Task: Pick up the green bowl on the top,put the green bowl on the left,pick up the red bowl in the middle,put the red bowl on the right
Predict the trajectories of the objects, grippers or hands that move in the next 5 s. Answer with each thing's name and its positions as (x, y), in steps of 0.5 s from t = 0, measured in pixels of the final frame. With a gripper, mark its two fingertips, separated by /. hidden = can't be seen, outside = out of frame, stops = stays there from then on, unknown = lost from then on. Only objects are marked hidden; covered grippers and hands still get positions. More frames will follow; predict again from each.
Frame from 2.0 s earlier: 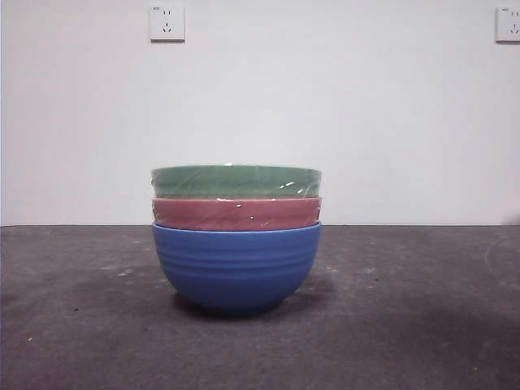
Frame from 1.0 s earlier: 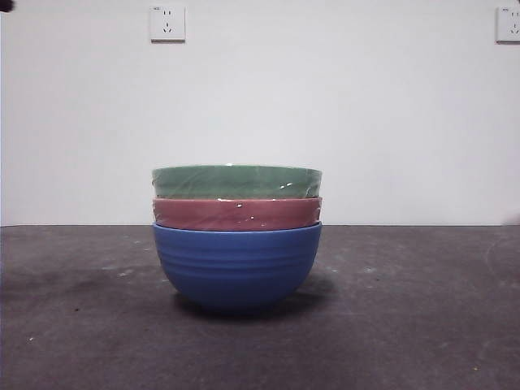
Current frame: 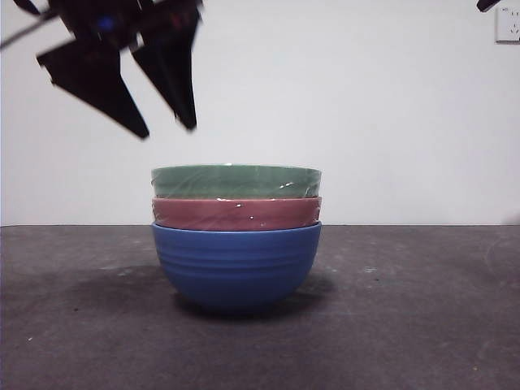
green bowl: (236, 210) (237, 209) (235, 188) (187, 127) (66, 162) (78, 248) (79, 259) stops
red bowl: (237, 239) (238, 238) (242, 236) (250, 239) (251, 239) (251, 239) (251, 239) (251, 239) (251, 239) (248, 224) (353, 115)
blue bowl: (236, 264) (237, 264) (243, 265) (250, 266) stops
left gripper: (145, 135)/(192, 128) (154, 186)/(187, 181) (169, 164)/(175, 162) (125, 91)/(130, 89) (3, 123)/(5, 121) (13, 216)/(20, 214) (18, 225)/(26, 223) outside outside outside outside
right gripper: (461, 0)/(480, 9) (462, 0)/(481, 9) (462, 0)/(481, 9) (463, 0)/(481, 10) (463, 0)/(482, 11) (463, 0)/(482, 11) (423, 35)/(448, 46) (333, 113)/(372, 127) (315, 193)/(339, 198) (309, 195)/(319, 196) (415, 73)/(423, 75)

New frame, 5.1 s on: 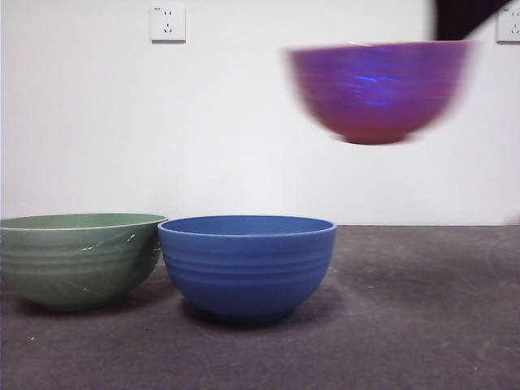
red bowl: (379, 90) (449, 232) (424, 264) stops
right gripper: (440, 45)/(448, 46) (517, 193)/(518, 195) (467, 226)/(501, 227) outside outside outside outside outside outside outside outside

